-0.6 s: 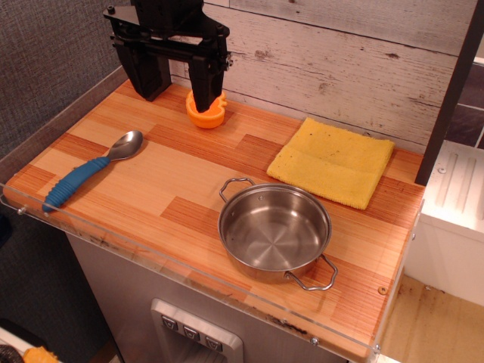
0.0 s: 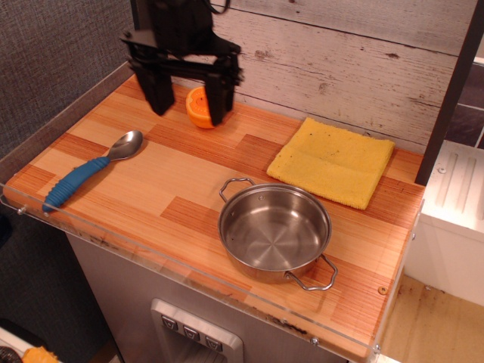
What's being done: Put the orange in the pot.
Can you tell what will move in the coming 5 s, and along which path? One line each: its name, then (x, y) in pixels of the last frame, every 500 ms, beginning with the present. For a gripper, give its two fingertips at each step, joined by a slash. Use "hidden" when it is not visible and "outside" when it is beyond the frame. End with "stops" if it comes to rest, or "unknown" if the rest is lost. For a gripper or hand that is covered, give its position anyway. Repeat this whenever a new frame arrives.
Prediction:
orange toy fruit half: (206, 107) (205, 107) (204, 107) (201, 109) (198, 111) (213, 74) (234, 107) (254, 164) (263, 204) (259, 217) (259, 217)
black robot gripper: (161, 115)/(216, 125) (165, 114)/(216, 122) (168, 112)/(216, 119) (171, 114)/(216, 119) (177, 118)/(214, 123) (193, 85)/(232, 88) (212, 116)/(254, 122) (230, 170)/(274, 180) (238, 203)/(288, 217) (221, 179)/(282, 194) (191, 104)/(251, 112)

